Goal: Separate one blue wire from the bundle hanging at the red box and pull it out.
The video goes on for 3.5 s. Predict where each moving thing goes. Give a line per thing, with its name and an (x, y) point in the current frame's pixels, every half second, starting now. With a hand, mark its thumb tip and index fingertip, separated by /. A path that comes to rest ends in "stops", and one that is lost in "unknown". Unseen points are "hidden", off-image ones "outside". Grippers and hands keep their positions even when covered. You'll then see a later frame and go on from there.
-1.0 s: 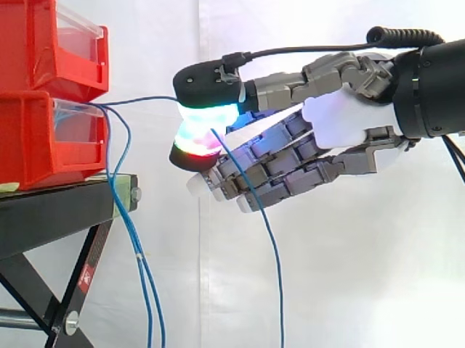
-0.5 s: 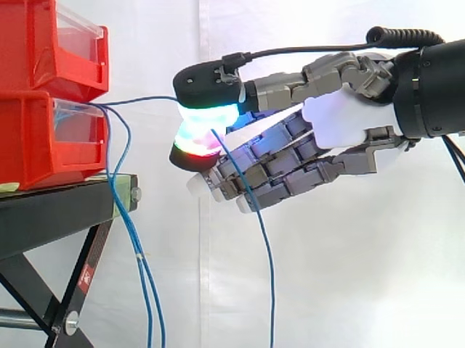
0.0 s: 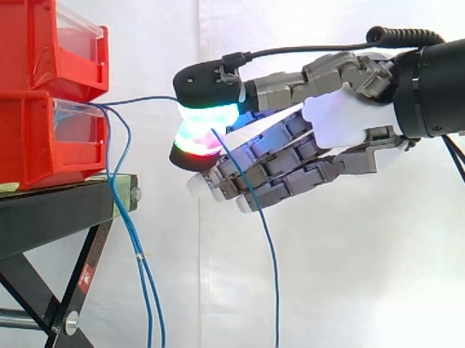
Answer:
single blue wire: (234, 161) (234, 162) (234, 174) (235, 191) (236, 202) (233, 203) (229, 191) (224, 179)
bundle of blue wires: (127, 219) (127, 219) (120, 219) (61, 214) (21, 194) (25, 182) (25, 194) (25, 206)
five-fingered robot hand: (198, 118)/(196, 136) (201, 124)/(199, 141) (222, 168)/(221, 184) (245, 217)/(245, 232) (275, 266)/(275, 282) (283, 284)/(282, 301) (254, 245)/(252, 263) (226, 206)/(221, 225)

